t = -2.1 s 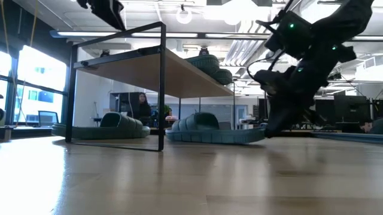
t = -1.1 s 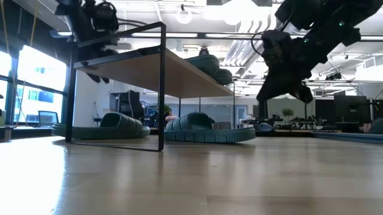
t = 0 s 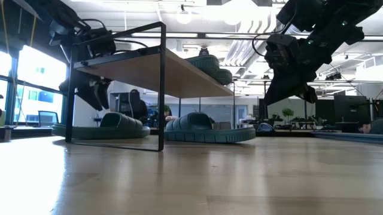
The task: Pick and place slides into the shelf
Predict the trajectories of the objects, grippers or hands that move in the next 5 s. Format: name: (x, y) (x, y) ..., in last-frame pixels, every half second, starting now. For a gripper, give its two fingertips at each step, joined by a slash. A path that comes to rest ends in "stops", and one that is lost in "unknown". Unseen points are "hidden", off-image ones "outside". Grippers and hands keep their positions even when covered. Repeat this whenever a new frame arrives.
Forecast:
green slide sandal: (102, 128) (102, 128) (104, 128) (107, 128) (105, 121) (109, 110) (118, 98) (125, 78) (132, 54) (138, 30) (143, 28)
robot's left gripper: (107, 109)/(102, 112) (108, 112)/(104, 114) (113, 118)/(110, 121) (115, 119)/(114, 119) (112, 116)/(112, 116) (112, 89)/(112, 89) (115, 84)/(115, 84) (119, 77)/(119, 77) (128, 38)/(128, 38) (137, 25)/(137, 25) (145, 21)/(145, 21)
robot's right gripper: (265, 104)/(265, 104) (265, 104)/(265, 104) (265, 104)/(265, 104) (265, 104)/(265, 104) (265, 104)/(265, 104) (265, 104)/(265, 104) (264, 103)/(264, 103) (260, 101)/(260, 101) (252, 81)/(252, 81) outside outside

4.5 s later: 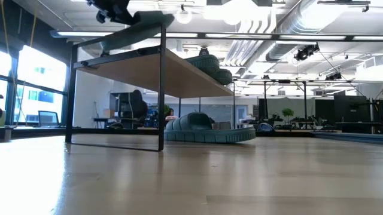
green slide sandal: (138, 30) (143, 28) (148, 25) (149, 20) (150, 15) (150, 14) (151, 14) (152, 15) (153, 14) (153, 12) (154, 10)
robot's left gripper: (137, 25)/(137, 25) (145, 21)/(145, 21) (147, 19)/(147, 19) (151, 11)/(151, 11) (152, 9)/(152, 9) (152, 9)/(152, 9) (152, 9)/(152, 9) (154, 11)/(154, 11) (155, 8)/(155, 8) (159, 0)/(159, 0) (159, 0)/(159, 0)
robot's right gripper: outside outside outside (130, 8)/(129, 0) (134, 6)/outside (142, 16)/(139, 2) (141, 21)/(135, 6) (139, 18)/(133, 3) (143, 26)/(137, 12) (146, 26)/(142, 16) (142, 10)/(142, 8)

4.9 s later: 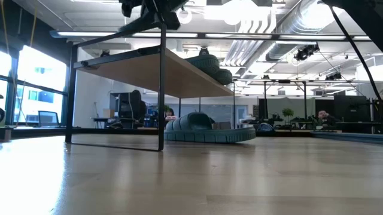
green slide sandal: (154, 10) (154, 10) (154, 10) (154, 11) (155, 12) (156, 13) (159, 13) (162, 13) (179, 15) (187, 10) (187, 3)
robot's left gripper: outside (159, 2)/(159, 2) (159, 2)/(159, 2) (159, 2)/(159, 2) (159, 2)/(159, 2) (161, 4)/(161, 4) (161, 4)/(161, 4) (161, 5)/(161, 5) (160, 3)/(160, 0) outside outside
robot's right gripper: (145, 17)/(145, 16) outside outside outside outside outside outside outside outside outside outside

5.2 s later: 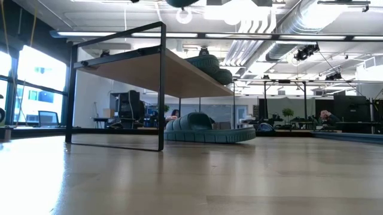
green slide sandal: (189, 1) hidden (220, 8) (213, 24) (212, 35) (214, 35) (209, 32) (205, 31) (206, 27) (212, 22) (217, 10)

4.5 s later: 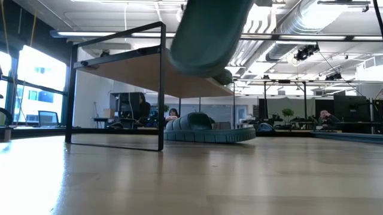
green slide sandal: (212, 22) (217, 10) (220, 1) hidden hidden hidden hidden hidden hidden hidden hidden

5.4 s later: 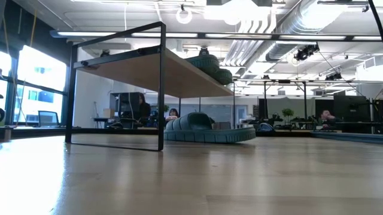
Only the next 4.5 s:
green slide sandal: hidden hidden hidden (304, 27) (300, 55) (295, 83) (292, 107) (293, 113) (299, 131) (299, 131)
robot's right gripper: outside outside outside outside (308, 50)/(306, 48) (304, 93)/(301, 90) (304, 93)/(297, 87) (307, 91)/(299, 86) (315, 60)/(310, 73) (270, 17)/(270, 19)

